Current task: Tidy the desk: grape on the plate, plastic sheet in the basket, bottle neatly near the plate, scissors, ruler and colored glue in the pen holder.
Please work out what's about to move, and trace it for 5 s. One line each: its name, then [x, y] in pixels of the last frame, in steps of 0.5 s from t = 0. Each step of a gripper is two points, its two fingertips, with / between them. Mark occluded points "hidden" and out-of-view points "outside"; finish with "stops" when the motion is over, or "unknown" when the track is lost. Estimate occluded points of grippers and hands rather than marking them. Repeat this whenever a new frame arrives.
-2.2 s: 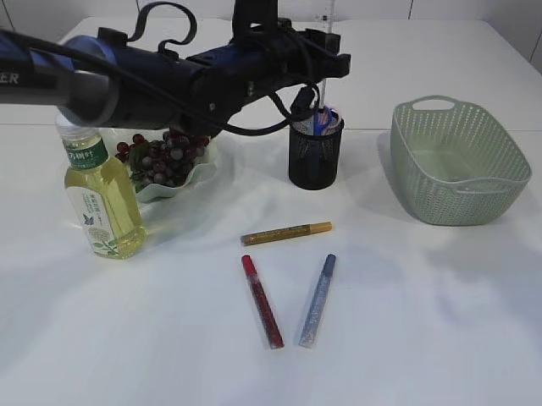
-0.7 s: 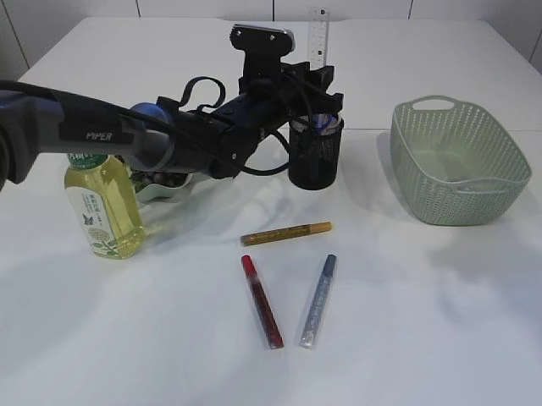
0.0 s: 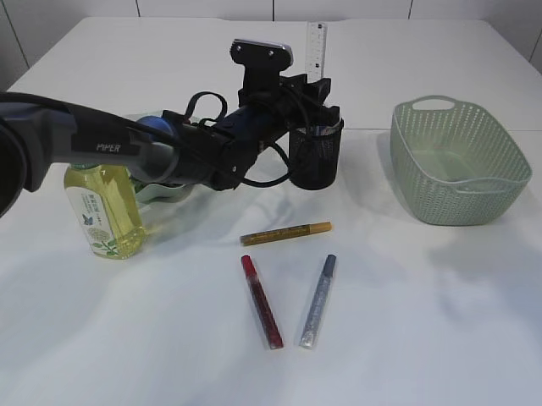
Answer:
clear plastic ruler: [314, 77] [314, 77] [313, 82] [319, 124] [320, 133] stops
robot's left gripper: [309, 81]/[327, 84] [309, 81]/[327, 84] [307, 86]/[326, 90] [304, 87]/[325, 90] [280, 56]/[304, 59] [208, 34]/[238, 37] [129, 66]/[165, 69] [70, 68]/[108, 73] [12, 98]/[51, 103] [9, 96]/[48, 102] outside/[37, 98]
robot's right gripper: outside outside outside outside outside [518, 201]/outside [509, 198]/outside [465, 186]/[514, 199] [361, 256]/[406, 270] [336, 257]/[377, 272] [298, 249]/[339, 256]

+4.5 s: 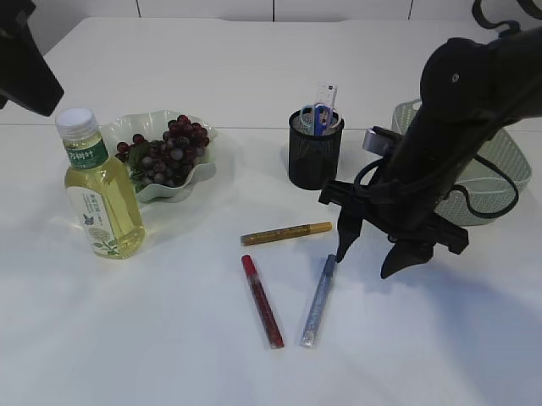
robot's left gripper: [9, 97]/[49, 102] outside/[38, 98] outside/[37, 98] outside/[37, 98] outside/[37, 97] outside/[36, 97] outside/[33, 96] stops
robot's right gripper: [337, 259]/[378, 273] [299, 251]/[340, 258] [314, 253]/[354, 264] [310, 273]/[350, 284] [303, 295]/[342, 306] [303, 298]/[343, 309] [303, 299]/[343, 309] [304, 294]/[343, 304] [304, 297]/[342, 307] [308, 298]/[338, 306] [318, 300]/[330, 303]

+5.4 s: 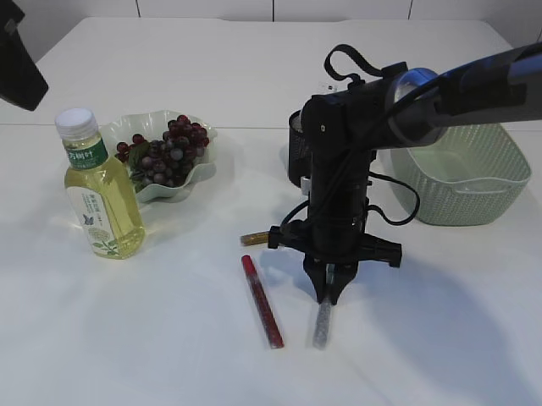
silver glitter glue pen: [326, 302] [328, 296] [338, 279] [336, 222] [324, 83] [324, 70] [319, 74] [315, 103] [310, 131] hidden hidden
robot's left gripper: outside/[31, 95] outside/[30, 94] outside/[30, 95] [2, 92]/[37, 99] [12, 99]/[47, 105] [13, 99]/[46, 105] [13, 99]/[45, 105] [14, 99]/[44, 105] [14, 99]/[43, 105] [18, 101]/[47, 106] [27, 106]/[56, 110]
robot's right gripper: [322, 299]/[331, 300] [319, 294]/[328, 291] [328, 285]/[336, 282] [326, 224]/[334, 220] [321, 81]/[330, 79] [322, 37]/[330, 36] [313, 74]/[320, 73] [305, 76]/[327, 71] [302, 80]/[330, 77] [288, 140]/[319, 144] [296, 154]/[330, 154]

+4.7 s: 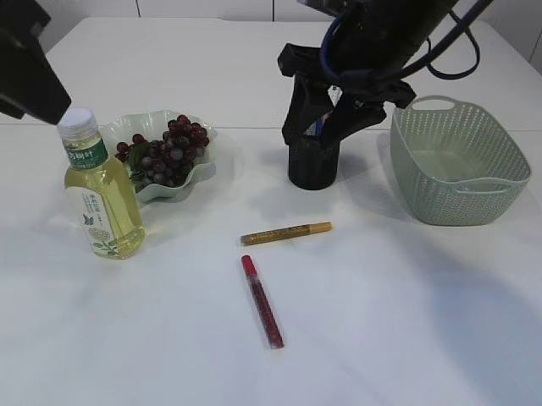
robot's left gripper: [27, 106]/[56, 110] [27, 106]/[56, 110] outside/[21, 86] stops
robot's right gripper: [285, 139]/[317, 144] [276, 182]/[306, 176] [261, 250]/[289, 244] [243, 304]/[271, 295] [249, 316]/[276, 307] [249, 315]/[277, 306] [248, 314]/[275, 306] [248, 315]/[275, 306] [249, 313]/[270, 306] [253, 311]/[270, 305] [258, 309]/[267, 306]

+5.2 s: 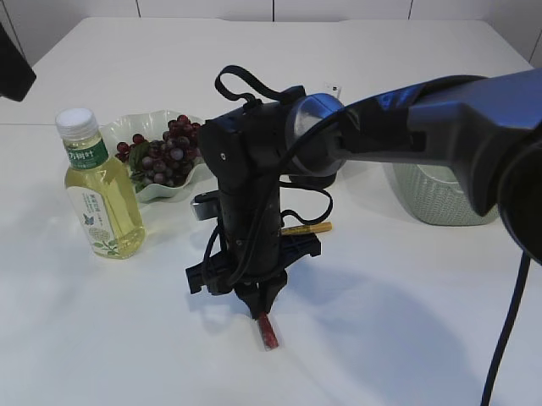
red glitter glue pen: [258, 304] [253, 277] [248, 249] [243, 222] [269, 102] [315, 24] [309, 51] [313, 67] [313, 118] [312, 142] [312, 142]
robot's right gripper: [258, 309]/[266, 306] [266, 294]/[273, 291] [257, 283]/[263, 278] [253, 240]/[259, 234] [272, 101]/[279, 98] [320, 45]/[327, 44] [318, 68]/[324, 66] [320, 74]/[326, 73] [319, 81]/[329, 78] [311, 94]/[332, 89] [316, 122]/[338, 117]

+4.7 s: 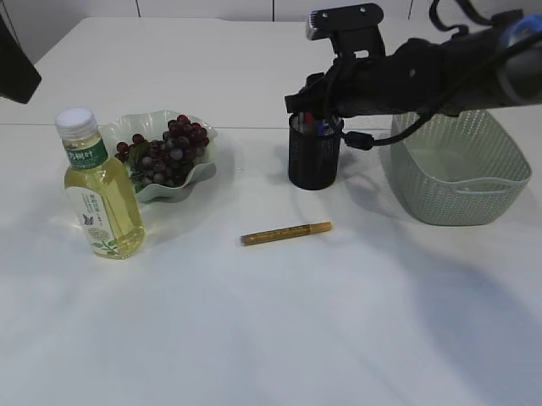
robot's left gripper: outside/[25, 88] outside/[25, 88] [11, 95]/[39, 100] [103, 168]/[124, 178] [197, 181]/[208, 194] [269, 211]/[276, 224] [262, 215]/[268, 228] [261, 228]/[267, 241] [259, 232]/[264, 244] [257, 231]/[262, 243] [263, 237]/[264, 240]
robot's right gripper: [310, 98]/[331, 92] [335, 181]/[358, 177] [361, 198]/[388, 197] [442, 157]/[473, 154] [540, 144]/outside [523, 142]/outside stops

